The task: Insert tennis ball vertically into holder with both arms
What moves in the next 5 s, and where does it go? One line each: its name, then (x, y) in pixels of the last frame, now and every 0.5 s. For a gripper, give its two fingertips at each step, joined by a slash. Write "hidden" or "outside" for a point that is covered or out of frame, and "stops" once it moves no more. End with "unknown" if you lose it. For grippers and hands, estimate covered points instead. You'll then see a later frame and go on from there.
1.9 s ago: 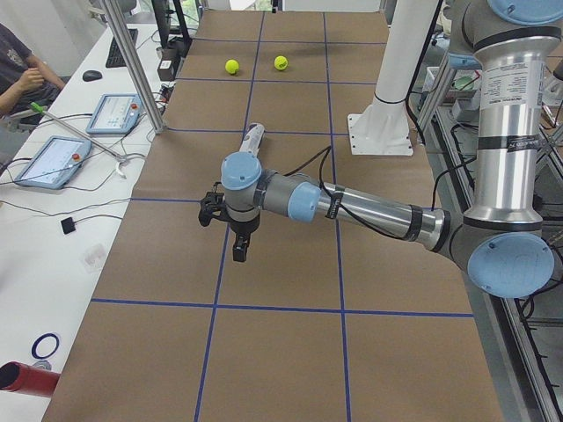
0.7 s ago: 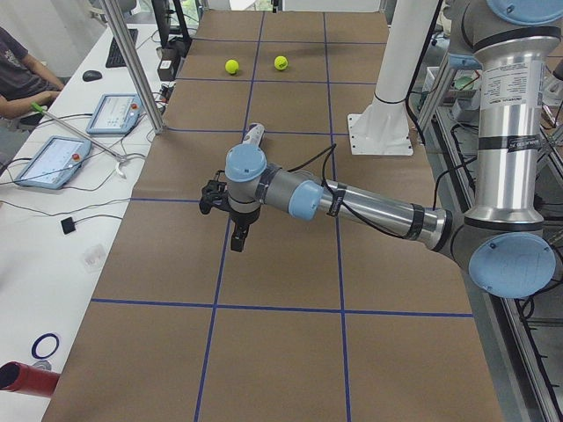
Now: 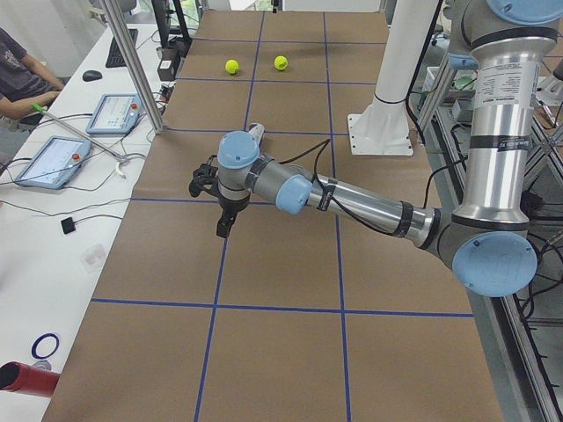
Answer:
robot's left gripper: (226, 234)/(238, 208) (217, 216)/(232, 192) (219, 197)/(235, 176) (228, 159)/(247, 145) (245, 133)/(266, 127) (246, 119)/(267, 119) (246, 119)/(266, 122) (246, 118)/(265, 123) (250, 124)/(268, 130) (250, 128)/(268, 134) (249, 129)/(266, 135)

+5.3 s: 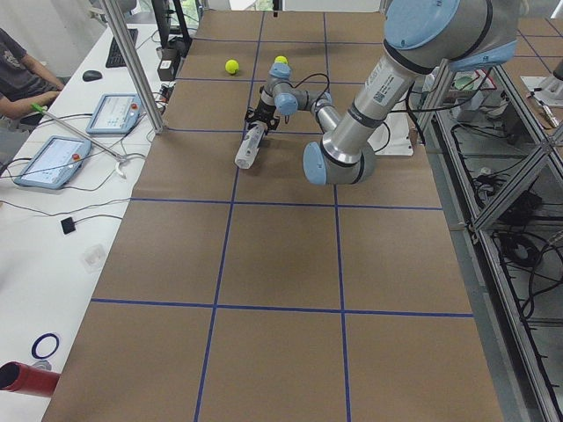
clear tennis ball can: (250, 145) (247, 128) (243, 112) (242, 98) (244, 94) (249, 94) (255, 96) stops
robot's left gripper: (249, 129)/(265, 134) (246, 119)/(261, 124) (235, 93)/(250, 97) (233, 73)/(247, 70) (233, 69)/(246, 62) (237, 78)/(251, 70) (246, 80)/(258, 71) stops
robot's right gripper: (277, 17)/(276, 11) (277, 17)/(275, 11) (277, 17)/(275, 11) (276, 17)/(275, 11) (276, 16)/(274, 10) (276, 18)/(274, 13) (275, 25)/(272, 20) (278, 39)/(275, 33) (284, 56)/(281, 48) (286, 63)/(283, 54) (285, 67)/(282, 58)

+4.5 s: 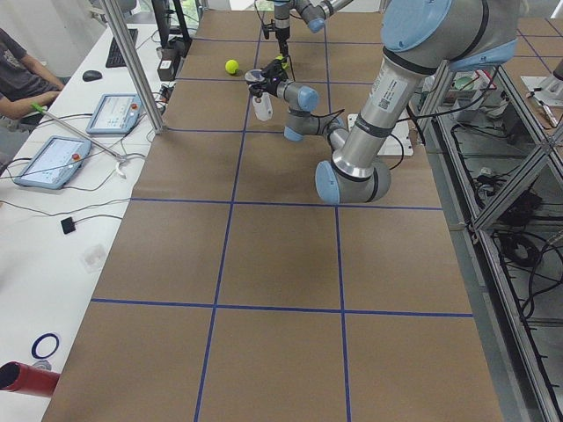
clear tennis ball can: (259, 96) (259, 96) (258, 99) (256, 102) (254, 105) (255, 107) (257, 108) stops
yellow tennis ball: (281, 63) (281, 63) (279, 63) (276, 62) (274, 62) (270, 61) (266, 60) (262, 60) (260, 66) (259, 74) (259, 81)
robot's left gripper: (248, 82)/(261, 71) (248, 83)/(261, 71) (248, 86)/(261, 74) (247, 88)/(259, 76) (244, 93)/(256, 81) (243, 93)/(255, 82) (246, 95)/(258, 84) (249, 97)/(262, 85) stops
robot's right gripper: (286, 63)/(283, 54) (285, 67)/(282, 58) (284, 68)/(282, 61) (281, 68)/(279, 61) (276, 65)/(275, 60) (271, 60)/(270, 54) (264, 57)/(266, 52) (261, 62)/(265, 57) (261, 68)/(265, 64) (259, 77)/(263, 72) (256, 84)/(261, 78)

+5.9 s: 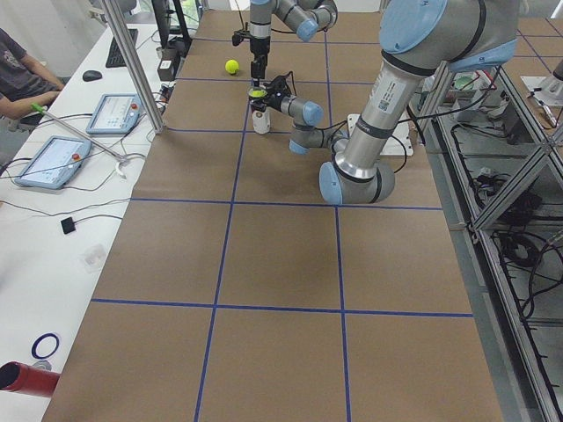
yellow tennis ball: (258, 92) (258, 105) (259, 117) (259, 127) stops
robot's right gripper: (257, 87)/(263, 80) (257, 86)/(263, 78) (257, 86)/(263, 77) (251, 76)/(258, 68) (236, 59)/(243, 49) (222, 58)/(228, 49) (227, 62)/(232, 52) (232, 70)/(236, 58) (233, 70)/(236, 60) (233, 70)/(235, 62) (229, 67)/(232, 60)

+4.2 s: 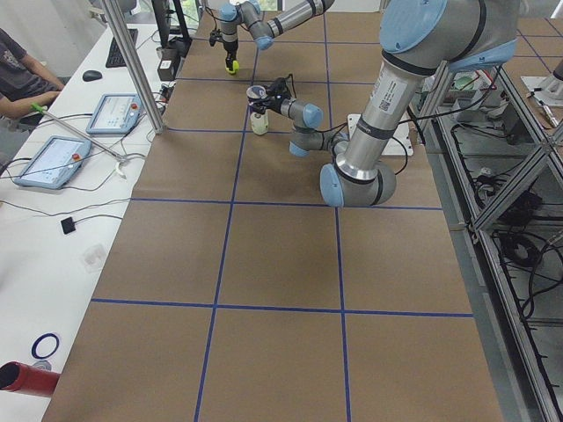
yellow tennis ball: (231, 67) (230, 64) (230, 62) (241, 66) (252, 70) (258, 74) (258, 79) (257, 87) (258, 99) (258, 112) hidden
robot's right gripper: (232, 70)/(236, 60) (232, 70)/(235, 62) (230, 64)/(233, 57) (241, 64)/(247, 60) (252, 69)/(258, 66) (258, 74)/(263, 71) (258, 80)/(264, 76) (255, 84)/(261, 80) (253, 84)/(261, 78) (252, 83)/(260, 77) (249, 78)/(258, 73)

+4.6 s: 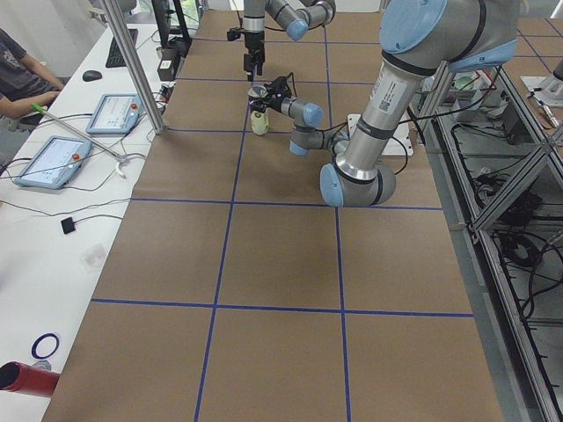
robot's left gripper: (250, 98)/(264, 86) (253, 99)/(268, 86) (258, 110)/(274, 95) (230, 127)/(244, 112) (197, 168)/(207, 152) (198, 209)/(203, 186) (216, 240)/(217, 214) (232, 267)/(232, 239) (244, 298)/(245, 269) (245, 305)/(244, 275) (244, 304)/(243, 274)
robot's right gripper: (252, 82)/(260, 76) (249, 76)/(257, 70) (244, 59)/(251, 53) (241, 44)/(246, 38) (240, 36)/(243, 29) (239, 30)/(242, 23) (241, 26)/(243, 18) (253, 19)/(253, 11) (259, 17)/(258, 9) stops

